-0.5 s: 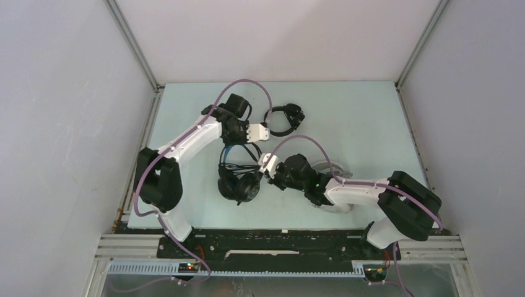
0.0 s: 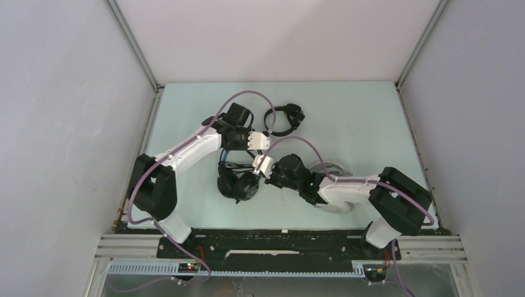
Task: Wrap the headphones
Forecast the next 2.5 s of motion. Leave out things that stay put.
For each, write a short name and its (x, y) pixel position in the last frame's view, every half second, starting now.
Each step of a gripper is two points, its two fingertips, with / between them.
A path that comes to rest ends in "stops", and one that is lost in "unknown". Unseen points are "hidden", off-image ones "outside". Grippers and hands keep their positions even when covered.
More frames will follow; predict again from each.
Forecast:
black and blue headphones with cable: (239, 173) (243, 171) (247, 169) stops
robot's left gripper: (235, 139)/(235, 146) (243, 136)/(242, 151) (242, 125)/(247, 145) (225, 117)/(243, 135) (201, 104)/(227, 113) (191, 128)/(214, 132)
robot's right gripper: (266, 172)/(266, 172) (268, 172)/(268, 172) (270, 173)/(271, 171) (276, 177)/(278, 172) (278, 166)/(295, 145) (302, 155)/(325, 150)

